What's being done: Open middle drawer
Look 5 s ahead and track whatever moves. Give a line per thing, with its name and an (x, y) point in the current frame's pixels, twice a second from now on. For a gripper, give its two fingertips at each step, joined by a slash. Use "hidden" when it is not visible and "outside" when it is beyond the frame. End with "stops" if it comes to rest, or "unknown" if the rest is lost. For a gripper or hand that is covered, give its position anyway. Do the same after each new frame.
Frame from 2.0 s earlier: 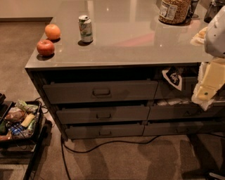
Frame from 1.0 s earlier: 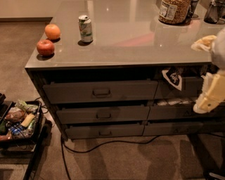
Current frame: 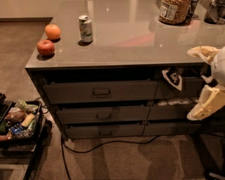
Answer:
white robot gripper with yellow fingers: (188, 52)/(189, 117) (177, 62)/(183, 124) (168, 78)/(171, 136) (162, 86)/(159, 139) (160, 81)/(152, 131) (158, 82)/(151, 132) (155, 91)/(148, 138) (149, 101)/(142, 144) (143, 106)/(137, 145) (141, 106)/(135, 144) (135, 107)/(130, 142)

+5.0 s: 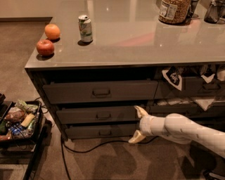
white robot gripper with yellow fingers: (135, 107)/(130, 142) (133, 109)/(127, 142) (130, 112)/(125, 143) (128, 109)/(123, 140) (126, 104)/(121, 136) (126, 105)/(120, 136) (127, 104)/(121, 135) (127, 103)/(121, 132) (128, 101)/(123, 129) stops

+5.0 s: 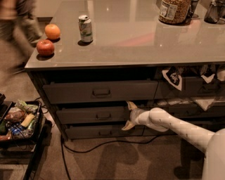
white robot gripper with yellow fingers: (127, 101)/(123, 129) (126, 101)/(121, 129) (125, 102)/(120, 128) (123, 103)/(119, 122) (121, 105)/(119, 118) (121, 105)/(119, 116) (121, 105)/(119, 115) stops

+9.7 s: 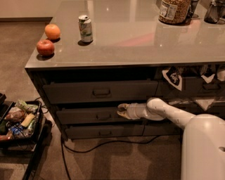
white robot gripper with yellow fingers: (118, 107)/(118, 112) (118, 107)/(118, 112) (118, 107)/(118, 112) (119, 107)/(118, 112) (119, 107)/(118, 112) (120, 106)/(119, 115) (122, 104)/(119, 124) (125, 102)/(120, 129) (127, 101)/(121, 126) (130, 101)/(123, 124) (133, 101)/(126, 123)

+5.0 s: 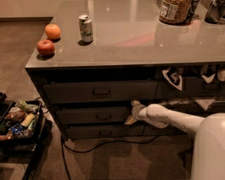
white robot gripper with yellow fingers: (133, 101)/(126, 123) (132, 102)/(124, 124) (131, 102)/(124, 124) (130, 103)/(123, 121) (128, 104)/(124, 116) (127, 104)/(123, 116) (126, 105)/(124, 115) stops

